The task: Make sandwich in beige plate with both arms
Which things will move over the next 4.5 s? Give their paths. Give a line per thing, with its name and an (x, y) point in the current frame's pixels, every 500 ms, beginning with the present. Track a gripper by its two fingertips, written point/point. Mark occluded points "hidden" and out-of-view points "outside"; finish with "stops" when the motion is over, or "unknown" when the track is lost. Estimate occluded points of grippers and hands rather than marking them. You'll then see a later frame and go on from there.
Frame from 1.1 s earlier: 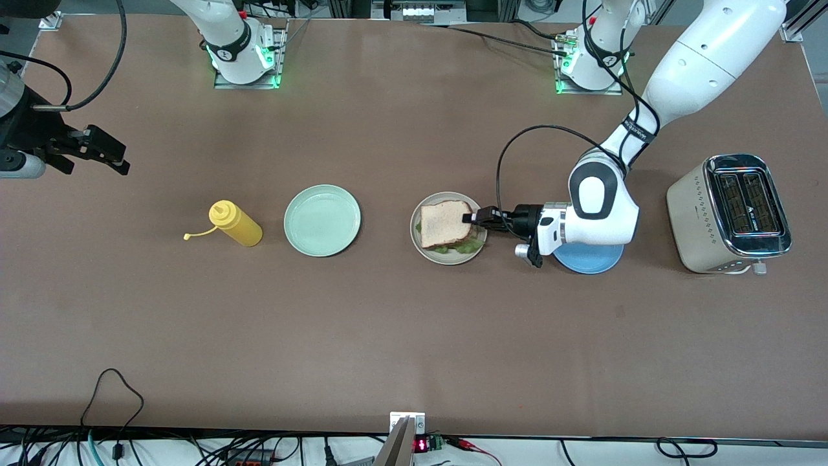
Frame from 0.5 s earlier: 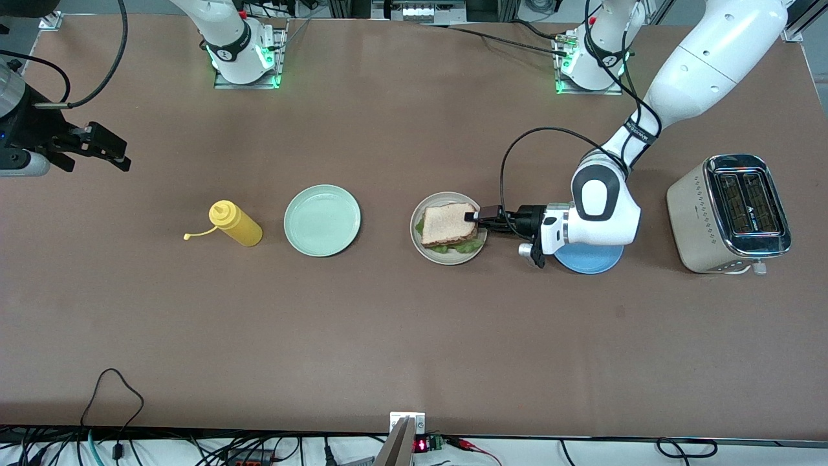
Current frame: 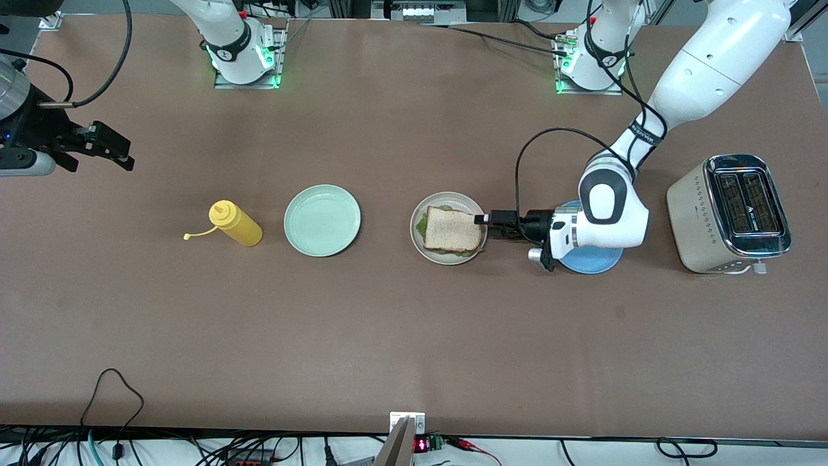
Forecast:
robot's left gripper: (474, 220)/(486, 231) (480, 223)/(493, 235) (499, 216)/(521, 231) (543, 212)/(574, 230) (606, 207)/(645, 227) (647, 199)/(694, 216) (674, 188)/(723, 199) (691, 171)/(745, 181) (701, 166)/(755, 174) (705, 166)/(759, 172)
robot's right gripper: (77, 167)/(129, 167) (69, 167)/(122, 166) (73, 167)/(126, 165) (80, 164)/(134, 161) (85, 171)/(139, 168) (87, 172)/(140, 169) (89, 175)/(142, 172) stops

